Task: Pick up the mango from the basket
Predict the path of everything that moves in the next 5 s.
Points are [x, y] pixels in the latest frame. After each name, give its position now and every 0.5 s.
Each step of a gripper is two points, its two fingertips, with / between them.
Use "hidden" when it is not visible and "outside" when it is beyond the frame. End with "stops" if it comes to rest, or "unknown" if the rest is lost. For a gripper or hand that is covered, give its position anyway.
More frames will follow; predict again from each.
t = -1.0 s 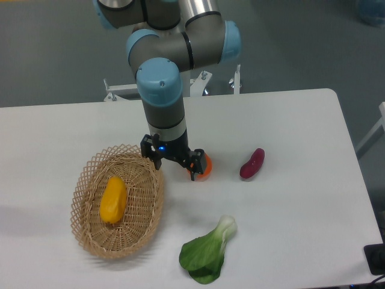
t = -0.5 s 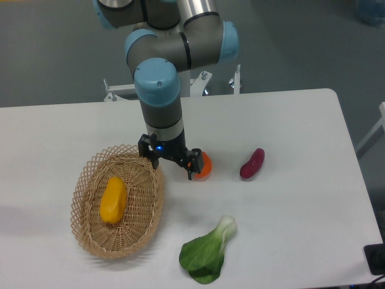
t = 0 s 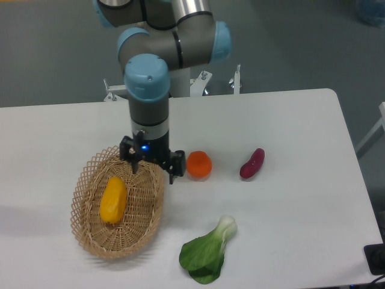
yellow mango: [113, 200] [113, 200] [113, 200] [113, 200] [113, 200] [113, 200] [114, 200] [123, 199] [145, 196] [195, 182] [220, 173]
gripper: [172, 179]/[138, 169] [139, 199]/[105, 192] [126, 205]/[94, 197] [127, 208]/[96, 201] [126, 208]/[95, 201] [124, 209]/[99, 203] [122, 208]/[104, 205] [122, 208]/[105, 204] [152, 203]/[134, 199] [206, 188]/[187, 183] [231, 179]/[213, 172]

